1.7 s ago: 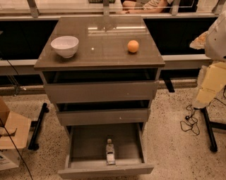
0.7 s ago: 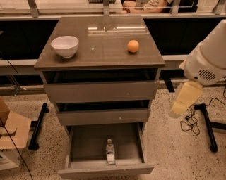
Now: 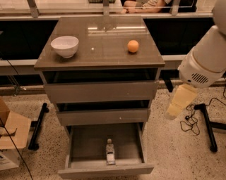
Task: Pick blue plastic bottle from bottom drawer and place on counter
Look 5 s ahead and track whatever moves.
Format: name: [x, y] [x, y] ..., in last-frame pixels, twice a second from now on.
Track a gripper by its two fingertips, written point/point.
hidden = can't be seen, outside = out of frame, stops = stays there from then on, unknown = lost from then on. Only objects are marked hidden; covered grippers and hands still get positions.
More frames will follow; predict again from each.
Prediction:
robot gripper: [168, 118]/[178, 69] [150, 123]/[162, 81] [132, 130]/[148, 94] [128, 133]/[143, 100] [124, 133]/[141, 106] [122, 132]/[140, 112] [119, 131]/[138, 117] [116, 136]/[137, 124] [110, 136]/[135, 128] [106, 137]/[134, 133] [106, 139]/[132, 139]

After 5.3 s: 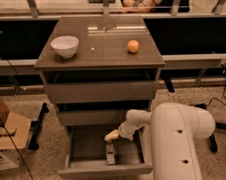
clear plastic bottle with white cap: [111, 153] [111, 153] [111, 153] [111, 153] [111, 153] [111, 153] [113, 151] [117, 145] [125, 141] [134, 138] [142, 124]
robot gripper: [105, 139]/[131, 140] [103, 140]/[128, 142] [102, 142]/[127, 147] [102, 146]/[124, 151] [104, 153]/[120, 156] [105, 154]/[118, 156] [107, 152]/[118, 154] [112, 145]/[122, 143] [119, 143]/[127, 137] [128, 141]/[136, 134] [135, 130]/[143, 120]

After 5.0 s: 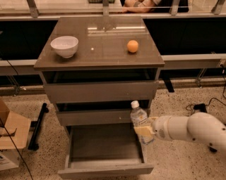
clear plastic bottle with white cap: [142, 124] [147, 95] [148, 84] [146, 66] [140, 34] [127, 22] [117, 18] [112, 18] [103, 15] [97, 17] [94, 25]
robot gripper: [135, 130]/[143, 120] [139, 102]/[149, 91] [141, 92]/[150, 81] [139, 75]/[149, 61] [135, 47]/[145, 29] [123, 35]/[134, 15] [114, 30]/[124, 9] [110, 29]/[118, 9] [102, 26]/[108, 8] [96, 26]/[102, 10] [93, 33]/[98, 18]

